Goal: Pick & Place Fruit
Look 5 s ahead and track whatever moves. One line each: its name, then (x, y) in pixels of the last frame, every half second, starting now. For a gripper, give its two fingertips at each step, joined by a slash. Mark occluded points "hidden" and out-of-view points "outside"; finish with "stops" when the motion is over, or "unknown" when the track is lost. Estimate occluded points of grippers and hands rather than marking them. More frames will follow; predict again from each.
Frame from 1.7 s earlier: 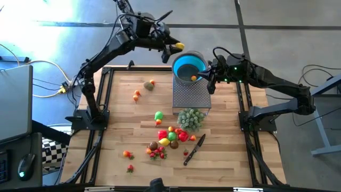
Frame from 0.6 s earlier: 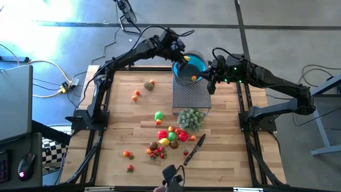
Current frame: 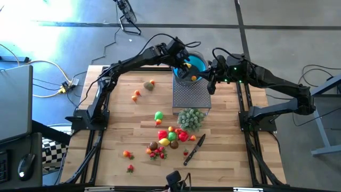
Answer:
yellow lemon: (187, 66) (188, 66) (188, 65) (191, 70) (194, 72) (196, 73) stops
robot's left gripper: (185, 63)/(189, 68) (186, 62)/(189, 68) (186, 62)/(189, 68) (186, 62)/(190, 68) (185, 62)/(190, 68) (188, 59)/(192, 65) (190, 59)/(192, 62) (189, 63)/(189, 64) (181, 65)/(181, 65) (176, 79)/(176, 79) (153, 78)/(153, 78)

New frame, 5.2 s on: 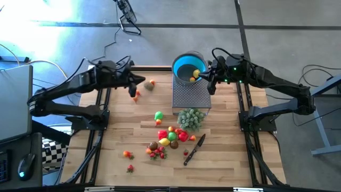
robot's left gripper: (145, 78)/(145, 78) (135, 86)/(135, 86) (132, 88)/(132, 88) (133, 88)/(133, 88) (134, 88)/(134, 88) (132, 87)/(138, 89) (130, 84)/(141, 89) (132, 85)/(144, 90) (135, 83)/(146, 88) (139, 79)/(149, 83) (143, 81)/(152, 85)

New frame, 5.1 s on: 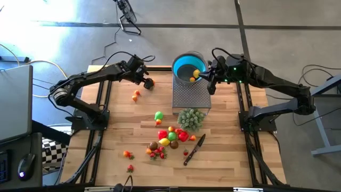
robot's left gripper: (145, 80)/(154, 84) (141, 74)/(150, 79) (142, 77)/(150, 83) (148, 81)/(155, 86) (146, 82)/(154, 87) (146, 84)/(153, 89) (147, 83)/(154, 90) (147, 86)/(154, 92) (146, 86)/(154, 93) (147, 88)/(152, 92) (147, 89)/(151, 93)

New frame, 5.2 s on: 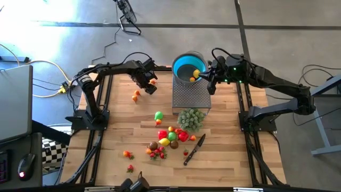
brown kiwi: (150, 86) (149, 79) (148, 73) (149, 68) (155, 62) (164, 58) (173, 57) (182, 57) (181, 61) (182, 64) (183, 66)
robot's left gripper: (146, 89)/(151, 92) (147, 83)/(151, 87) (146, 76)/(150, 79) (145, 74)/(149, 77) (156, 61)/(159, 64) (168, 62)/(170, 65) (173, 59)/(176, 62) (181, 59)/(185, 63) (179, 62)/(183, 67) (179, 64)/(183, 69) (180, 67)/(184, 72)
robot's right gripper: (199, 75)/(199, 75) (199, 75)/(199, 75) (199, 75)/(199, 75) (199, 73)/(199, 73) (199, 73)/(199, 73) (201, 70)/(201, 70) (202, 68)/(202, 68) stops

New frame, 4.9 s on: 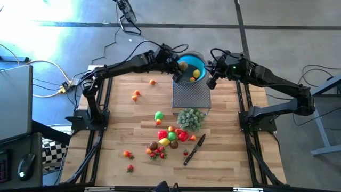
robot's left gripper: (180, 67)/(184, 72) (181, 66)/(185, 71) (180, 65)/(185, 72) (178, 62)/(181, 66) (159, 58)/(162, 62) (148, 62)/(150, 66) (145, 63)/(148, 67) (144, 60)/(149, 66) (146, 65)/(150, 72) (148, 75)/(151, 82) (150, 80)/(152, 87)
robot's right gripper: (204, 67)/(204, 67) (205, 68)/(205, 68) (205, 68)/(205, 68) (205, 68)/(205, 68) (205, 68)/(205, 68) (204, 69)/(204, 69) (202, 74)/(202, 74) (202, 72)/(202, 72) stops

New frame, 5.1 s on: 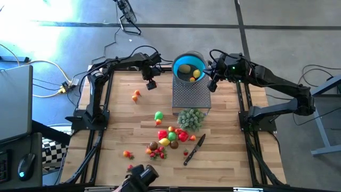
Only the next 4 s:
robot's left gripper: (150, 80)/(152, 87) (152, 79)/(154, 86) (150, 79)/(154, 86) (151, 80)/(154, 86) (152, 80)/(154, 85) (152, 81)/(154, 84) (150, 81)/(151, 85) (151, 69)/(153, 72) (156, 46)/(159, 50)

